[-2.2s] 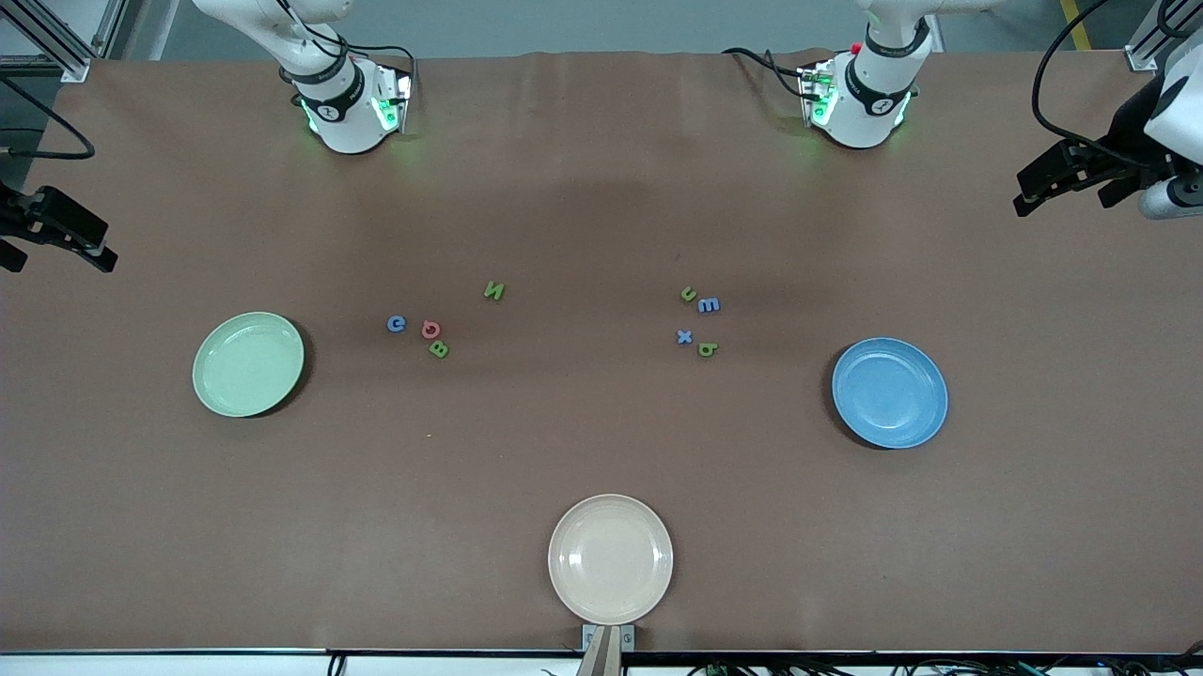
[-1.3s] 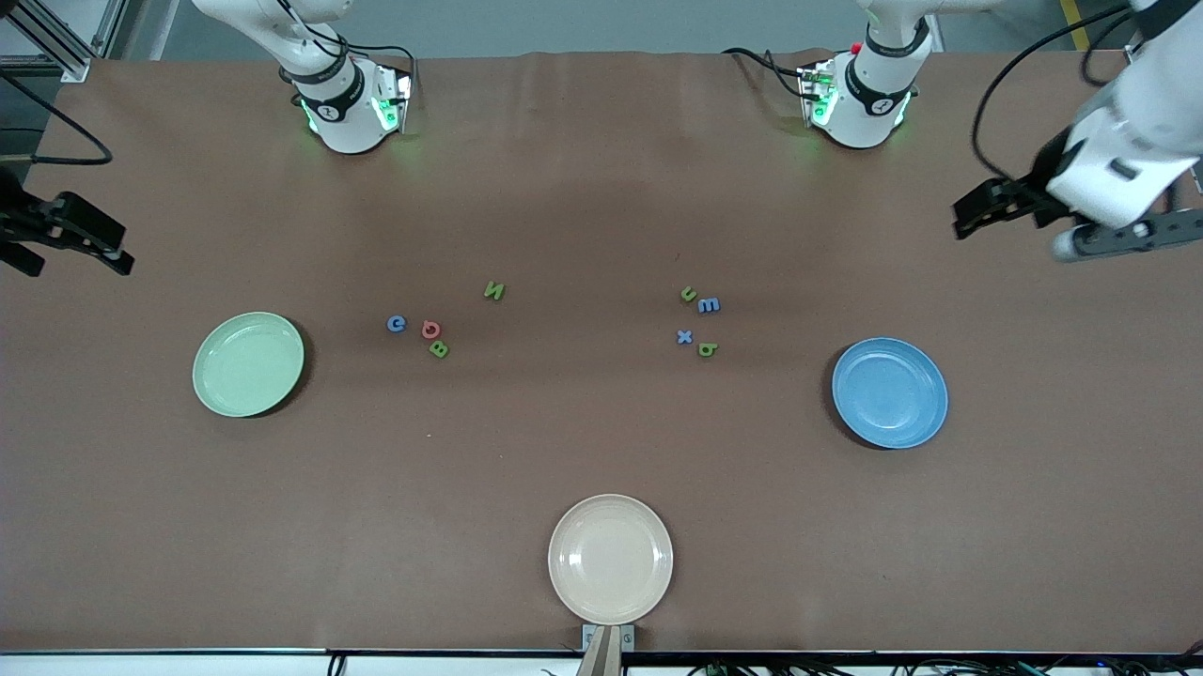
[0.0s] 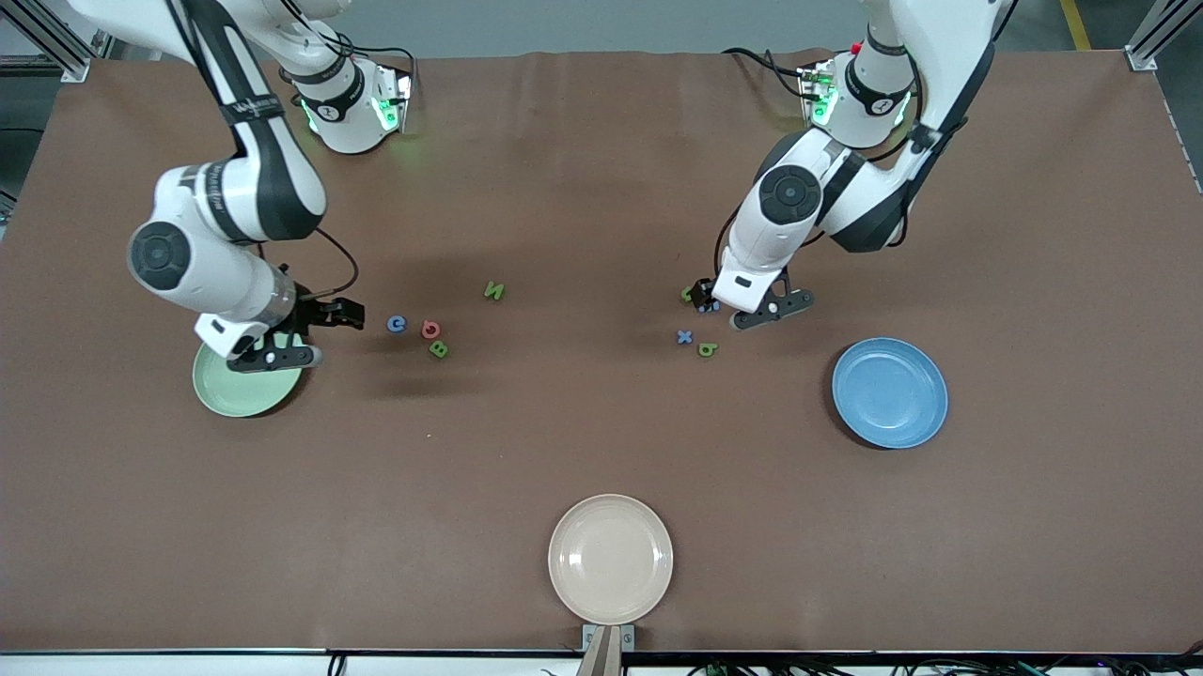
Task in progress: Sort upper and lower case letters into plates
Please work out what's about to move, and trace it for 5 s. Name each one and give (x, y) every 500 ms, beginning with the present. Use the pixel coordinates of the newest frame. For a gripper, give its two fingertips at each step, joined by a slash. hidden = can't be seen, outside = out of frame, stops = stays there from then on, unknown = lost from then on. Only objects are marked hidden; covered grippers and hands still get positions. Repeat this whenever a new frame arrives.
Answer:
blue letter G: (397, 323) (397, 323) (397, 323) (397, 323) (397, 323) (398, 324) (384, 329) (346, 334) (300, 337) (258, 340) (258, 340)
blue letter m: (709, 304) hidden hidden hidden hidden hidden hidden hidden hidden (893, 391) (893, 391)
robot's left gripper: (706, 305)/(752, 289) (693, 309)/(734, 300) (695, 313)/(732, 305) (697, 315)/(727, 308) (701, 316)/(721, 311) (742, 350)/(762, 345) (856, 398)/(877, 392) (891, 398)/(915, 389) (851, 402)/(896, 383) (744, 388)/(782, 359) (704, 375)/(732, 343)
robot's right gripper: (307, 330)/(358, 324) (355, 322)/(403, 318) (371, 323)/(415, 321) (380, 321)/(416, 320) (383, 320)/(415, 319) (392, 322)/(410, 322) (391, 326)/(407, 326) (291, 333)/(309, 331) (233, 334)/(251, 332) (248, 339)/(265, 336) (239, 342)/(280, 332)

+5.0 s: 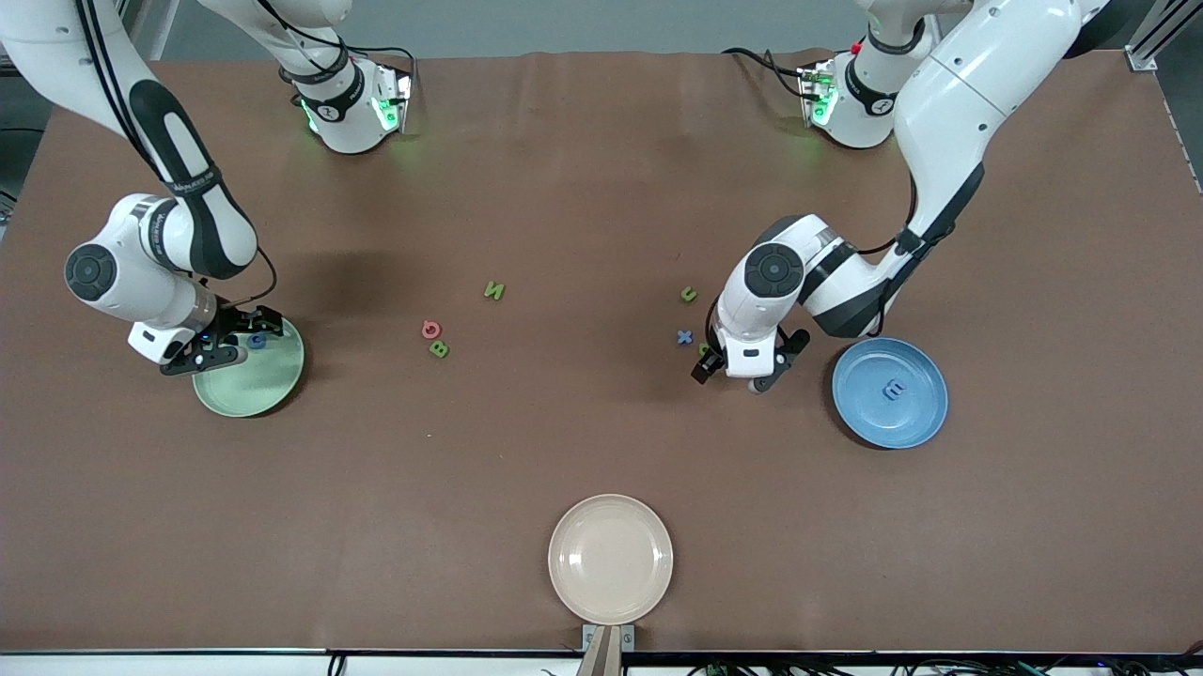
green letter p: (707, 349) hidden hidden hidden hidden hidden hidden hidden hidden (850, 381) (850, 381)
robot's left gripper: (704, 375)/(733, 343) (701, 370)/(723, 337) (701, 365)/(718, 337) (702, 359)/(711, 343) (719, 366)/(725, 355) (781, 386)/(789, 373) (856, 390)/(866, 379) (849, 402)/(880, 370) (783, 392)/(817, 354) (696, 376)/(723, 338) (678, 364)/(701, 336)
robot's right gripper: (239, 342)/(278, 333) (301, 336)/(347, 311) (385, 336)/(424, 303) (404, 342)/(440, 310) (417, 342)/(444, 316) (423, 341)/(444, 322) (427, 338)/(440, 326) (398, 337)/(413, 325) (279, 345)/(297, 336) (251, 345)/(269, 339) (257, 360)/(275, 354)

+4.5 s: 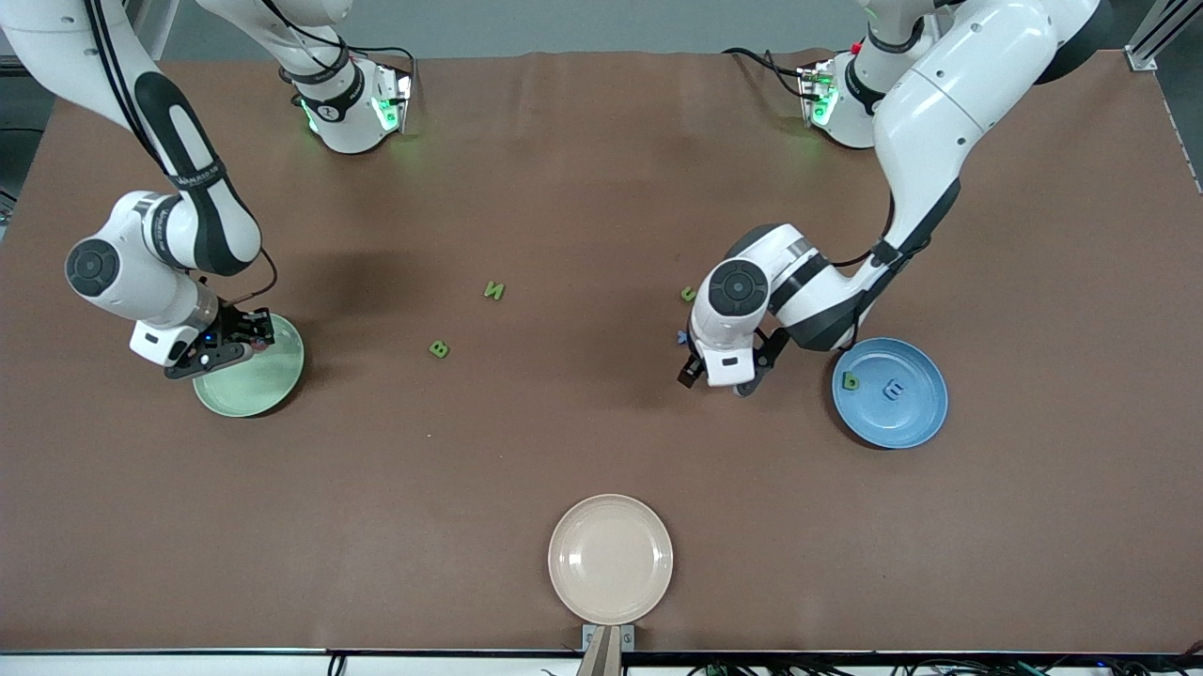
robot's left gripper: (693, 375)/(720, 337) (678, 364)/(701, 335) (676, 360)/(697, 335) (674, 355)/(694, 333) (675, 353)/(693, 332) (679, 348)/(689, 336) (688, 359)/(699, 347) (744, 397)/(756, 384) (821, 416)/(834, 404) (878, 409)/(892, 398) (865, 407)/(901, 380)
robot's right gripper: (252, 346)/(270, 340) (257, 360)/(275, 354) (255, 363)/(279, 354) (238, 368)/(285, 348) (263, 349)/(312, 350) (354, 327)/(398, 346) (409, 318)/(448, 341) (426, 320)/(464, 342) (423, 325)/(456, 345) (425, 331)/(456, 350) (428, 337)/(453, 353)

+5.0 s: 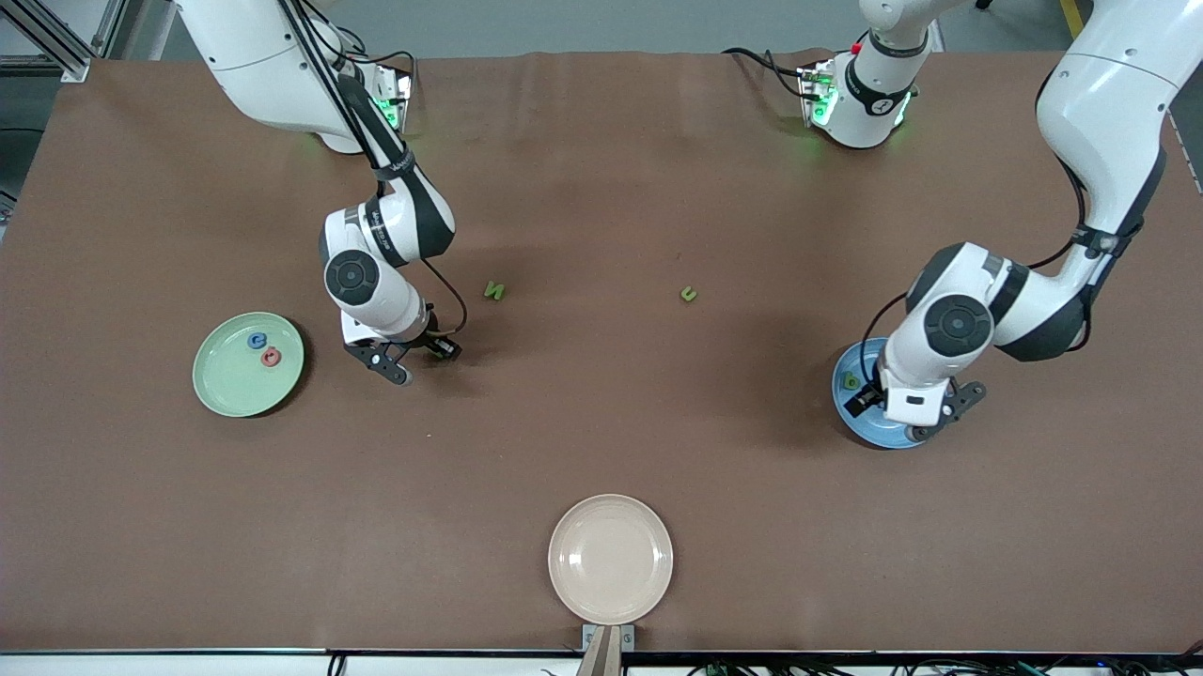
robot's left gripper: (861, 407)/(898, 378) (784, 375)/(819, 341) (711, 340)/(741, 307) (673, 326)/(699, 294) (673, 314)/(698, 285) (677, 312)/(697, 287) (680, 304)/(688, 295) (684, 323)/(692, 313) (730, 379)/(740, 369) (831, 412)/(844, 404) (883, 413)/(897, 407)
robot's right gripper: (428, 338)/(452, 353) (434, 344)/(448, 353) (426, 348)/(440, 356) (319, 346)/(337, 350) (221, 351)/(239, 351) (223, 361)/(240, 361) (225, 361)/(245, 361) (230, 330)/(280, 329) (369, 277)/(422, 286) (451, 284)/(498, 294) (470, 284)/(515, 295)

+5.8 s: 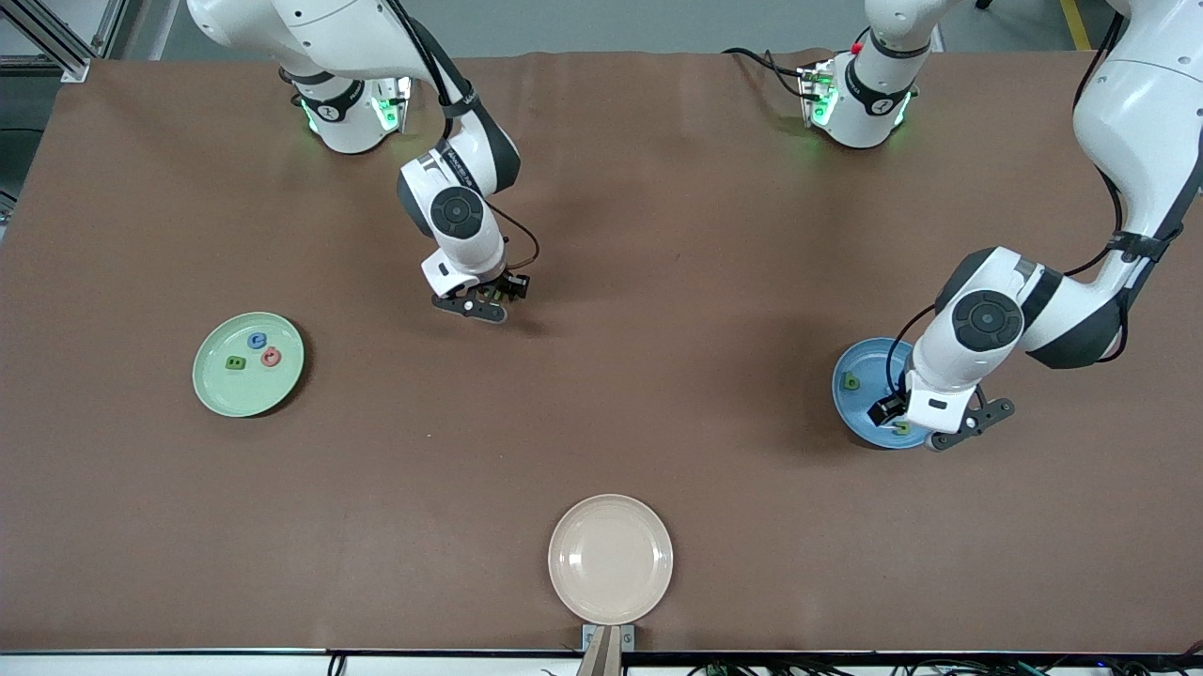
green letter N: (494, 291) hidden hidden hidden hidden hidden hidden (256, 383) stops
robot's left gripper: (885, 419)/(926, 397) (891, 439)/(939, 414) (950, 433)/(1013, 419) (922, 425)/(992, 421) (877, 417)/(945, 411) (968, 367)/(1039, 355) (1048, 290)/(1127, 283) (1043, 244)/(1125, 238) (1015, 229)/(1096, 227) stops
robot's right gripper: (484, 288)/(513, 295) (491, 290)/(507, 294) (482, 285)/(499, 289) (365, 311)/(383, 311) (269, 348)/(287, 346) (255, 370)/(271, 367) (244, 385)/(261, 381) (222, 365)/(267, 359) (181, 278)/(238, 276) (83, 213)/(154, 209) (18, 255)/(99, 253)

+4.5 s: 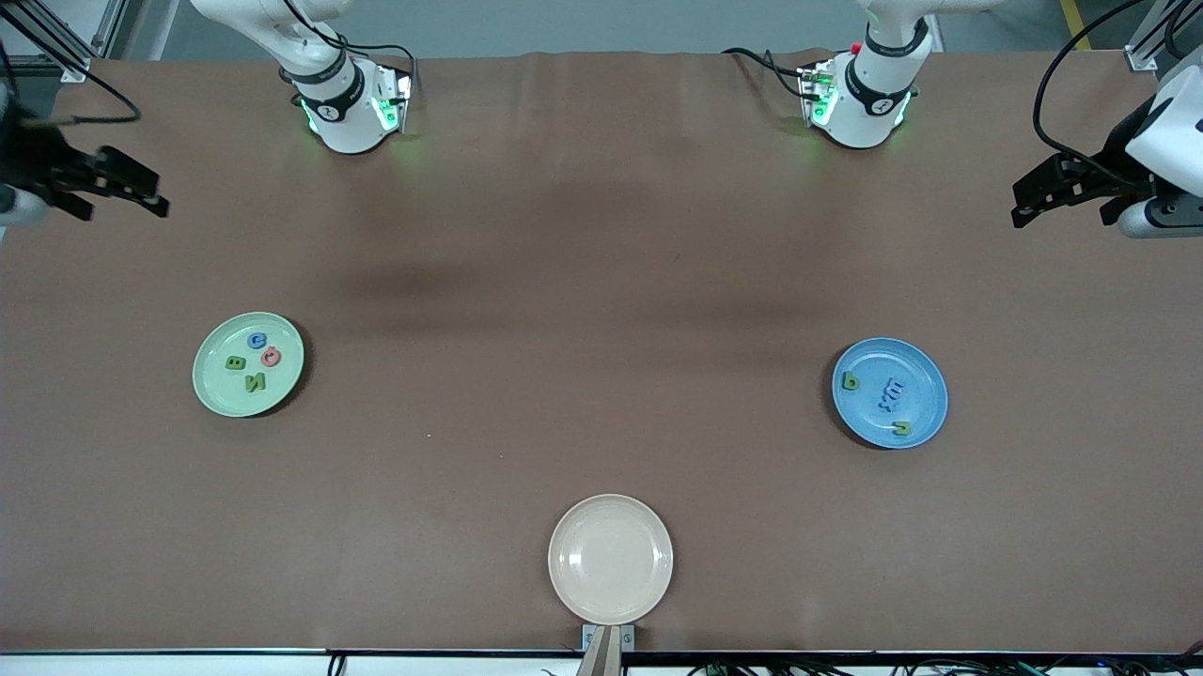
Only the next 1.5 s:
robot's right gripper: (95, 215)/(165, 212) (18, 249)/(99, 247) (17, 267)/(99, 265) (16, 267)/(98, 265)

